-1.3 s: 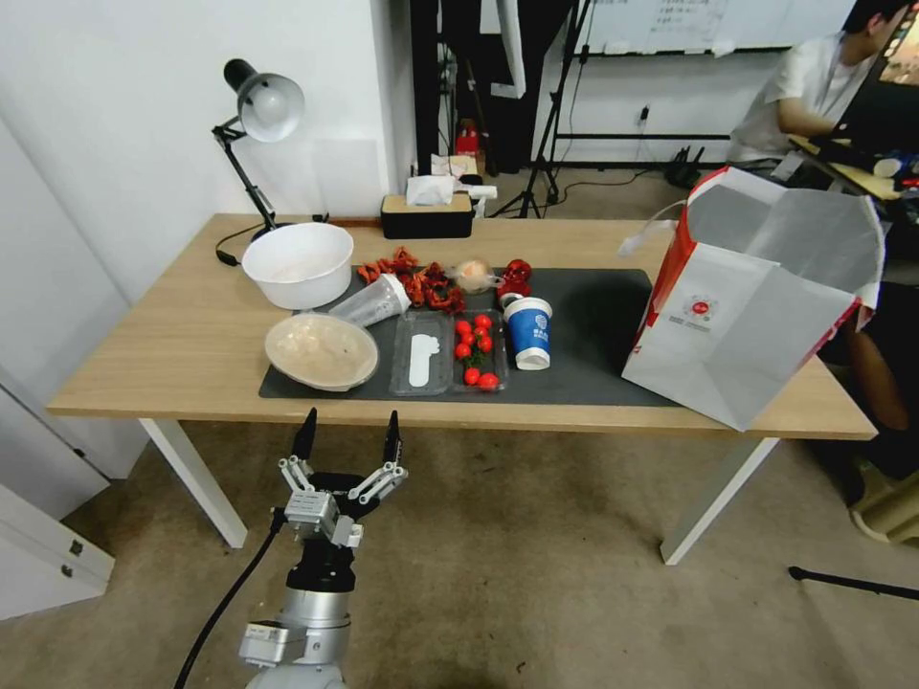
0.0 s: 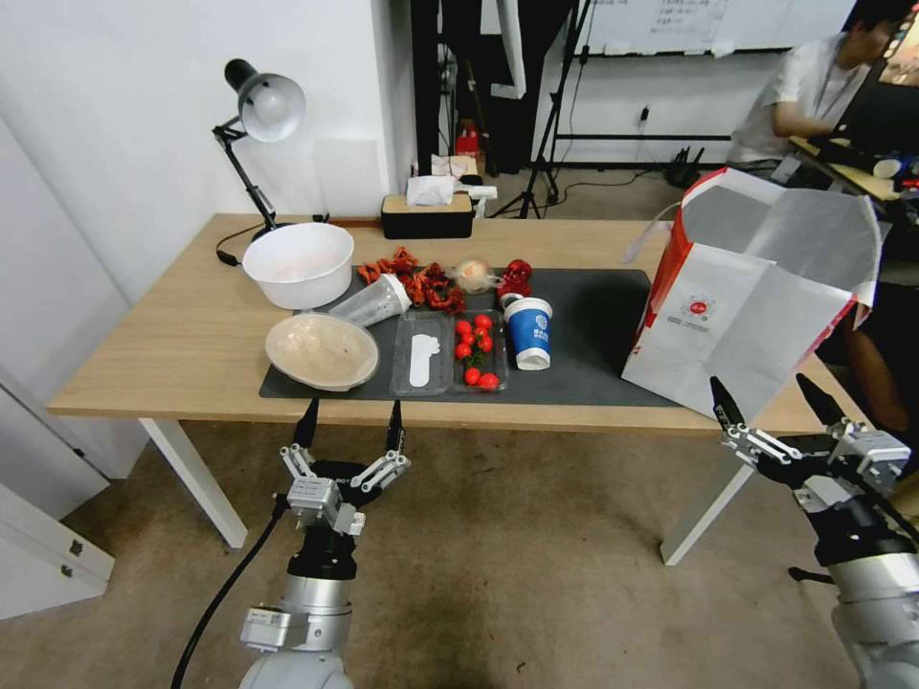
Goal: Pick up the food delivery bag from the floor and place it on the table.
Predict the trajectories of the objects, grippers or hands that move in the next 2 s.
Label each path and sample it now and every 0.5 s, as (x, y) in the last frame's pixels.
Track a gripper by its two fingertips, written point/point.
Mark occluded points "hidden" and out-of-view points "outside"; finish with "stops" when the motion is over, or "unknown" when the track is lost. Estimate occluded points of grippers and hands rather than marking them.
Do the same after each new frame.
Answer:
robot's right gripper: (802, 379)/(718, 381) (791, 412)/(701, 398) (765, 422)/(676, 409) (747, 430)/(659, 421) (748, 430)/(659, 421)

